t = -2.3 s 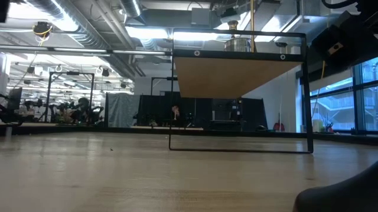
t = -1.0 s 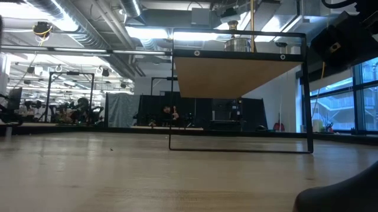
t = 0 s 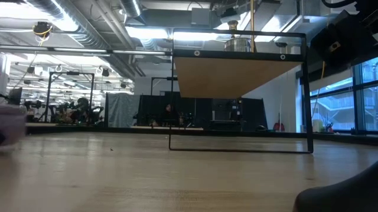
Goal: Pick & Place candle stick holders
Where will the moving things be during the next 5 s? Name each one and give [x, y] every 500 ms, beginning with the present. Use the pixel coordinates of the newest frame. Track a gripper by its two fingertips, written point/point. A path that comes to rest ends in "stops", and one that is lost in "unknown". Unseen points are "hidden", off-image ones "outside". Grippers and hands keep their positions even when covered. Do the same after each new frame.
pink glass candle holder: [6, 125] [62, 72] [127, 41] [159, 49] hidden hidden hidden hidden hidden hidden hidden
robot's left gripper: [2, 142]/outside [75, 78]/[78, 77] [141, 41]/[144, 33] [179, 69]/[181, 63] [199, 74]/[201, 70] [200, 78]/[202, 75] [203, 86]/[204, 83] [205, 86]/[206, 82] [203, 87]/[205, 84] [201, 83]/[203, 79] [202, 82]/[204, 79]
robot's right gripper: outside/[341, 14] outside/[340, 14] outside/[338, 15] outside/[324, 16] outside/[314, 23] outside/[315, 27] outside/[315, 28] stops

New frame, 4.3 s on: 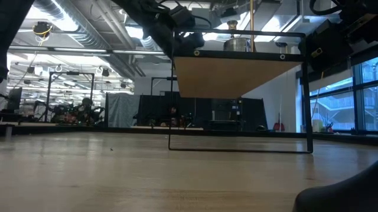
robot's left gripper: [202, 84]/[204, 81] [201, 83]/[203, 80] [201, 82]/[203, 80] [201, 83]/[203, 80] [199, 83]/[202, 82] [195, 73]/[197, 69] [197, 66]/[197, 59] [193, 31]/[197, 21] [184, 32]/[178, 7] outside outside
robot's right gripper: outside/[316, 30] outside/[316, 30] outside/[316, 30] outside/[316, 30] outside/[316, 30] outside/[316, 32] outside/[317, 33] outside/[324, 28] outside/[341, 2] outside outside

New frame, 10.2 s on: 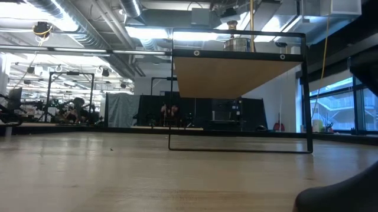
gray patterned candle holder: hidden [370, 54] [349, 8] hidden hidden hidden hidden hidden hidden hidden hidden
robot's left gripper: outside outside [106, 18]/outside [139, 8]/outside outside outside outside outside outside outside outside
robot's right gripper: outside outside/[346, 68] outside/[312, 2] outside outside outside outside outside outside outside outside

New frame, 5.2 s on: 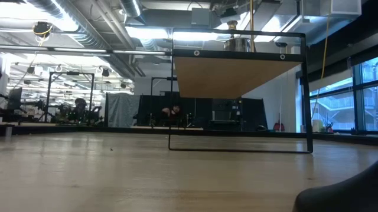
gray patterned candle holder: hidden [190, 26] [190, 26] [189, 29] [194, 38] [199, 43] [200, 44] [196, 46] stops
robot's left gripper: outside [188, 21]/[194, 4] [191, 38]/[197, 22] [184, 40]/[192, 23] [193, 53]/[202, 35] [192, 59]/[204, 36] [192, 60]/[203, 40] [187, 64]/[201, 40] [186, 69]/[199, 47] [187, 61]/[199, 40] [155, 47]/[160, 37]

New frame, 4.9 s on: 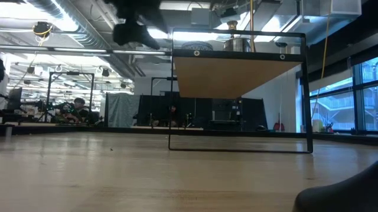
robot's left gripper: [161, 48]/[168, 32] [160, 51]/[160, 51] [148, 30]/[148, 30] [153, 36]/[153, 35] [150, 30]/[150, 30] [149, 40]/[149, 40] [150, 49]/[150, 49] [166, 50]/[166, 50] [174, 53]/[174, 53] [180, 50]/[180, 50] [186, 53]/[186, 53]
robot's right gripper: outside outside outside outside outside outside [297, 6]/[297, 7] [297, 29]/[297, 29] [299, 32]/[299, 32] [299, 33]/[299, 33] [301, 34]/[301, 34]

